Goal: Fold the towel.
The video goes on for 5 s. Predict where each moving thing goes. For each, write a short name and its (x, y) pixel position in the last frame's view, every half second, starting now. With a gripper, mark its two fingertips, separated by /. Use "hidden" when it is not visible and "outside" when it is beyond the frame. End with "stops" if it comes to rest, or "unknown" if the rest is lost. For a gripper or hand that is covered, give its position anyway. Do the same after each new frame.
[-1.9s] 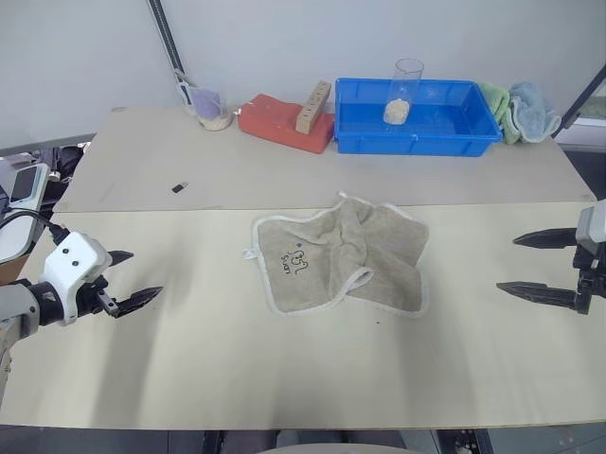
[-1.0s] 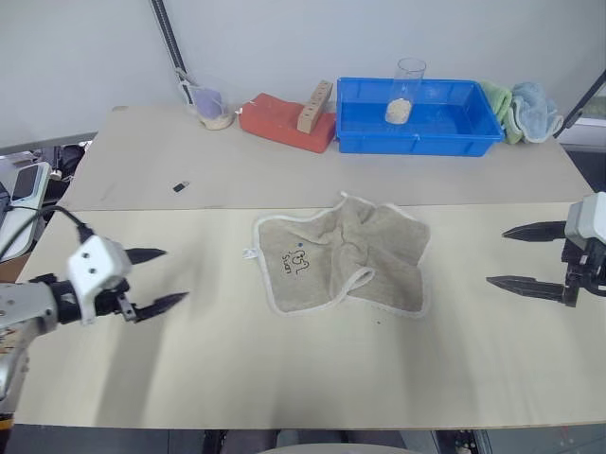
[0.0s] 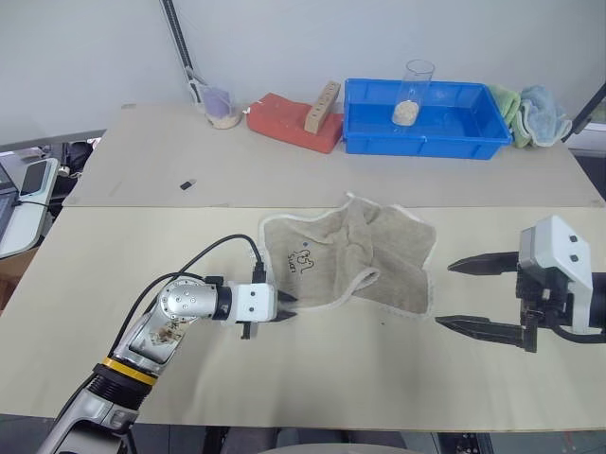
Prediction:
beige towel: (347, 257) (345, 256) (341, 256) (341, 255) (360, 172) (346, 209) (338, 272) (331, 281) (331, 278) stops
left gripper: (297, 300)/(297, 313) (291, 301)/(292, 306) (281, 305)/(283, 310) (241, 285)/(243, 290) (228, 129)/(231, 133) (214, 195)/(216, 198) (203, 287)/(206, 292) (205, 267)/(208, 271) (228, 255)/(230, 262) (253, 253)/(254, 279) (279, 251)/(277, 296)
right gripper: (447, 268)/(435, 319) (413, 291)/(405, 337) (406, 299)/(403, 314) (439, 301)/(436, 306) (502, 153)/(499, 158) (485, 222)/(482, 227) (483, 306)/(480, 311) (473, 281)/(470, 284) (463, 262)/(458, 265) (466, 268)/(451, 272) (470, 273)/(444, 280)

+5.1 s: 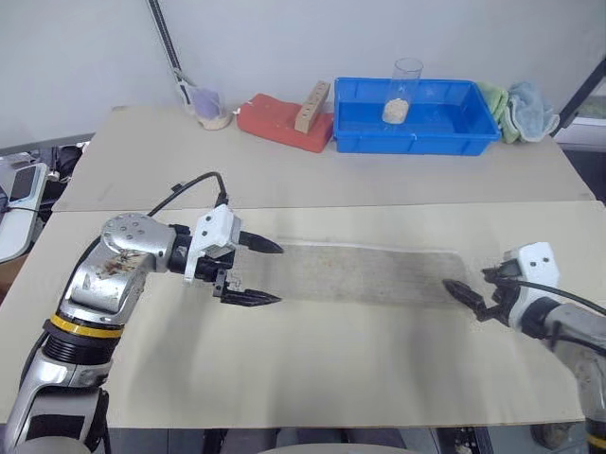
beige towel: (332, 274) (334, 274) (351, 275) (361, 275) (362, 274) (360, 274) (366, 275) (374, 278) (395, 275) (409, 276) (409, 278)
left gripper: (284, 251)/(282, 299) (289, 244)/(287, 293) (291, 238)/(290, 287) (287, 233)/(289, 283) (284, 232)/(289, 281) (259, 245)/(285, 270) (268, 255)/(297, 261) (283, 260)/(288, 263) (347, 238)/(349, 241) (406, 241)/(409, 244) (404, 246)/(417, 255)
right gripper: (471, 274)/(442, 281) (465, 277)/(452, 281) (471, 277)/(468, 279) (433, 266)/(431, 268) (394, 266)/(391, 268) (405, 240)/(380, 266) (389, 247)/(374, 285) (403, 246)/(388, 286) (461, 265)/(445, 304) (487, 278)/(468, 320) (494, 287)/(474, 329)

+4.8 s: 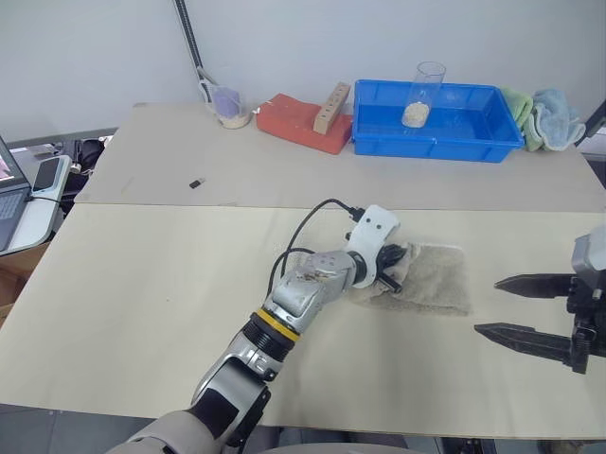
beige towel: (409, 278) (409, 278) (406, 276) (404, 275) (402, 274) (398, 273) (397, 272) (401, 271) (404, 271) (416, 263) (445, 241)
left gripper: (403, 248)/(406, 251) (405, 242)/(434, 261) (354, 242)/(370, 274) (304, 242)/(306, 286) (283, 246)/(283, 295) (278, 244)/(279, 293) (278, 239)/(280, 288) (277, 232)/(280, 281) (278, 227)/(281, 276) (282, 228)/(285, 280) (291, 227)/(293, 282)
right gripper: (493, 285)/(473, 326) (494, 290)/(474, 332) (456, 274)/(431, 308) (417, 259)/(388, 285) (415, 258)/(382, 276) (422, 263)/(388, 275) (411, 263)/(395, 267) (425, 266)/(421, 267) (449, 264)/(429, 273) (460, 254)/(432, 265) (478, 233)/(467, 238)

